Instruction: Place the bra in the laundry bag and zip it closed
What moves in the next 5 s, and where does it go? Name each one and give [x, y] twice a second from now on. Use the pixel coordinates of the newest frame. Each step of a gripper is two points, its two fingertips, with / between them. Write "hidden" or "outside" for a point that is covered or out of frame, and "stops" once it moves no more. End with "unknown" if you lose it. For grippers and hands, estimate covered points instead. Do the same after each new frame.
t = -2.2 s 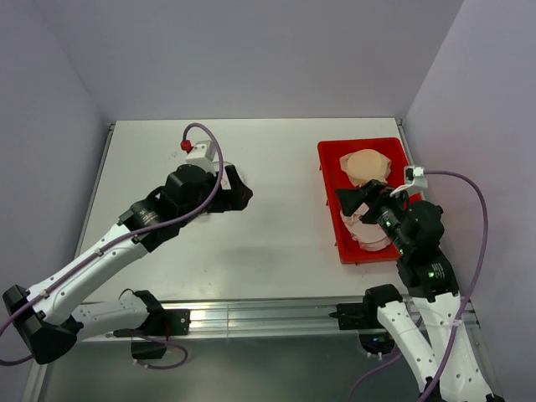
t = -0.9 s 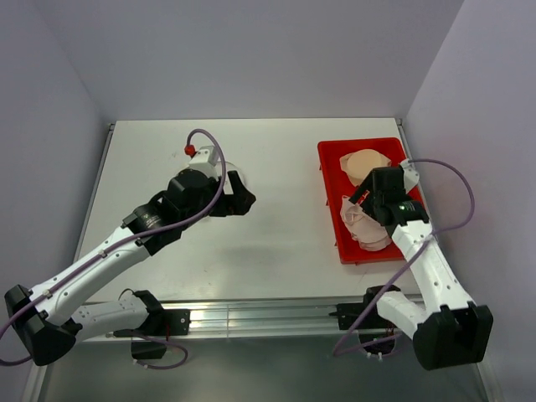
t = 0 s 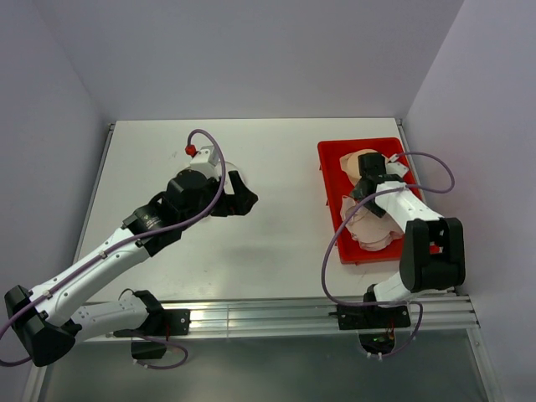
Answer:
pale pink bra: [368, 224] [369, 224] [361, 204] [333, 200] [285, 224] [277, 245] [275, 250] [275, 250] [275, 250] [276, 251] [280, 250]
robot's left gripper: [230, 196]/[256, 196] [230, 196]/[256, 196] [230, 197]/[257, 197] [218, 189]/[246, 185] [188, 187]/[214, 179] [201, 213]/[224, 205] [213, 227]/[234, 219] [236, 245]/[258, 242] [250, 256]/[265, 255] [262, 260]/[267, 260] [257, 261]/[272, 262]
robot's right gripper: [361, 200]/[378, 212] [370, 209]/[370, 209] [386, 171]/[386, 171] [335, 135]/[335, 135] [283, 199]/[283, 199] [269, 240]/[269, 240] [262, 251]/[286, 242] [287, 263]/[312, 264] [285, 270]/[305, 279] [277, 265]/[292, 274] [287, 268]/[288, 269]

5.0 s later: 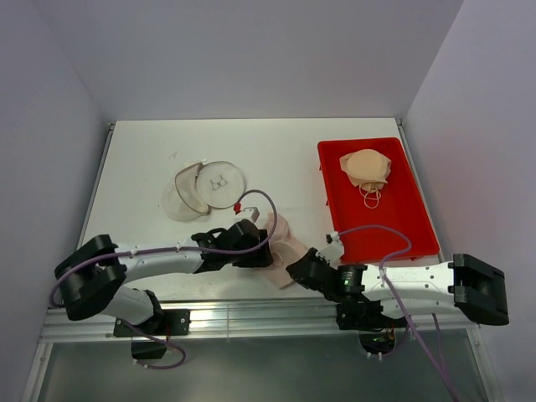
pale pink bra: [281, 250] [286, 234] [302, 210] [299, 212] [283, 209] [250, 204] [224, 209] [212, 211] [201, 219] [201, 226] [234, 217]
round white mesh laundry bag: [204, 190] [204, 190] [204, 190] [204, 190] [205, 193] [205, 204] [201, 222] [201, 225] [196, 230] [198, 231] [232, 223]
robot's left gripper: [254, 259]/[272, 259] [204, 205]/[228, 198] [162, 197]/[181, 192] [176, 193]/[188, 190] [188, 190]/[188, 190] [200, 197]/[200, 197] [195, 219]/[195, 219] [195, 221]/[195, 221] [200, 217]/[200, 217] [205, 216]/[205, 216] [262, 198]/[262, 198]
robot's right gripper: [289, 268]/[290, 268] [292, 239]/[293, 240] [310, 217]/[311, 217] [309, 215]/[310, 216] [297, 214]/[298, 214] [258, 204]/[259, 204] [237, 211]/[238, 211] [214, 204]/[215, 204] [201, 225]/[202, 225] [197, 234]/[198, 233] [249, 204]/[250, 204]

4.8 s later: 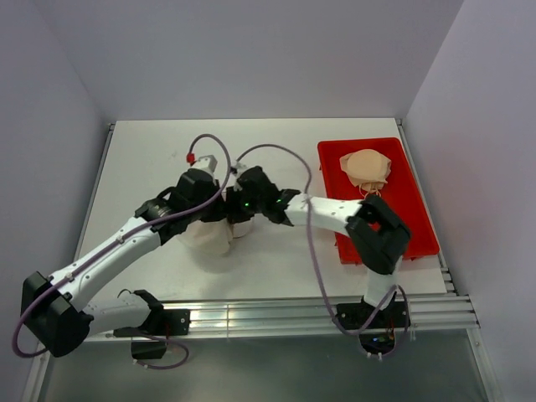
pale pink bra: [215, 223] [252, 212] [243, 235] [244, 226] [258, 223] [253, 221] [247, 226] stops
round white mesh laundry bag: [213, 226] [250, 221] [236, 245] [235, 236] [247, 230] [247, 227] [240, 230] [242, 230] [245, 228] [249, 226] [248, 225]
robot's left gripper: [230, 209]/[230, 209] [268, 206]/[268, 206] [258, 239]/[258, 239] [250, 233]/[250, 233] [249, 236]/[249, 236] [257, 235]/[257, 235] [256, 237]/[256, 237] [254, 231]/[254, 231] [234, 226]/[234, 226] [228, 227]/[228, 227] [215, 235]/[215, 235]
robot's right gripper: [219, 220]/[220, 220] [254, 211]/[255, 211] [243, 232]/[244, 232] [246, 224]/[247, 224] [271, 222]/[272, 222] [259, 223]/[260, 223] [244, 231]/[245, 231] [238, 234]/[250, 238] [242, 227]/[262, 233] [267, 216]/[289, 223] [278, 223]/[297, 230]

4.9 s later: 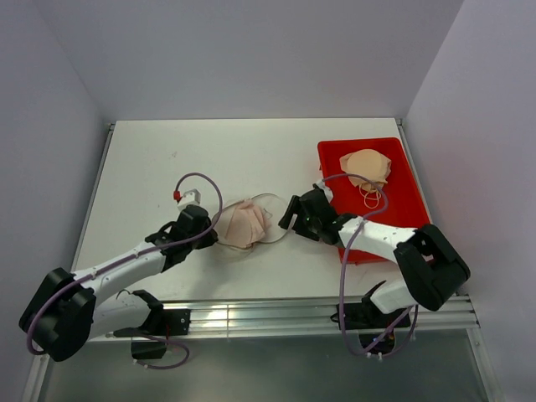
pale pink bra: [246, 224] [244, 224] [252, 203] hidden hidden hidden hidden hidden hidden hidden hidden
round white mesh laundry bag: [249, 224] [247, 225] [255, 203] [256, 207] [259, 215] stops
robot's left gripper: [216, 234]/[216, 234] [216, 236]/[216, 236] [227, 217]/[227, 217] [245, 213]/[245, 213] [244, 214]/[244, 214] [241, 215]/[241, 215] [236, 215]/[236, 215] [236, 216]/[236, 216] [236, 216]/[236, 216] [235, 217]/[235, 217] [229, 221]/[229, 221]
robot's right gripper: [280, 223]/[300, 231] [279, 224]/[282, 225] [288, 193]/[288, 193] [278, 203]/[278, 203] [262, 206]/[268, 204] [248, 208]/[265, 205] [287, 203]/[306, 205] [282, 238]/[297, 242] [277, 226]/[287, 231] [277, 228]/[282, 232] [282, 219]/[282, 219]

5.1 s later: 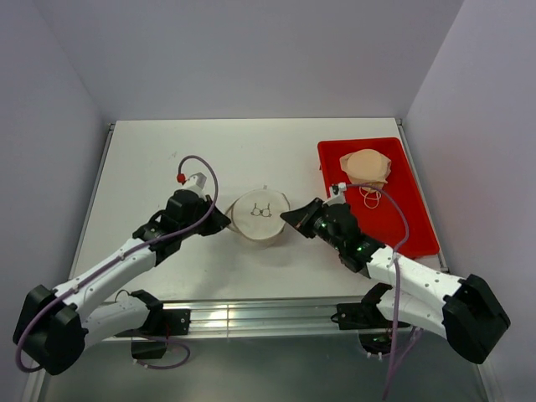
round white mesh laundry bag: [260, 217] [272, 223] [272, 221] [275, 221] [277, 220] [277, 220] stops
robot's left gripper: [229, 220]/[229, 220] [231, 227]/[244, 227] [274, 238]/[286, 242] [292, 238]/[302, 242] [291, 238]/[301, 242] [289, 235]/[300, 239] [294, 234]/[304, 238] [292, 233]/[301, 235] [293, 232]/[299, 234] [294, 232]/[294, 232] [280, 234]/[280, 234]
robot's right gripper: [283, 215]/[283, 215] [290, 220]/[290, 220] [288, 218]/[288, 218] [292, 222]/[292, 222] [294, 219]/[294, 219] [293, 218]/[293, 218] [293, 219]/[293, 219] [293, 218]/[293, 218] [293, 218]/[293, 218] [292, 218]/[292, 218] [288, 216]/[288, 216]

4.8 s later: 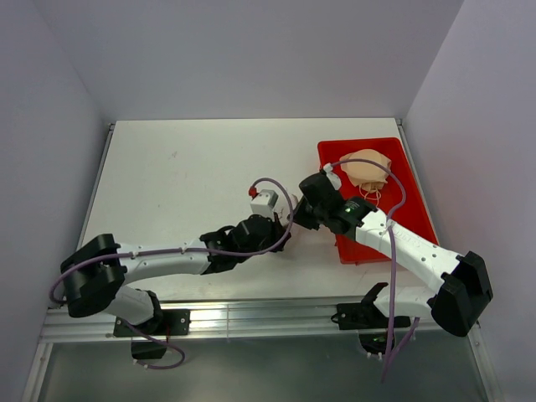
round white mesh laundry bag: [275, 220] [268, 217] [256, 214] [253, 215] [255, 217] [258, 220] [256, 222] [257, 216] [230, 187] [236, 195] [249, 210]
robot's left gripper: [289, 233]/[289, 233] [262, 230]/[262, 230] [243, 228]/[243, 228] [230, 236]/[230, 236] [246, 244]/[246, 244] [258, 250]/[258, 250] [258, 251]/[258, 251] [235, 238]/[235, 238] [216, 221]/[216, 221] [231, 227]/[231, 227] [244, 228]/[244, 228]
robot's right gripper: [291, 217]/[291, 217] [277, 210]/[277, 210] [269, 205]/[269, 205] [275, 196]/[285, 199] [263, 220]/[274, 225] [261, 238]/[271, 245] [265, 239]/[265, 239] [277, 222]/[277, 222] [256, 186]/[256, 186] [251, 180]/[262, 182] [263, 205]/[278, 209]

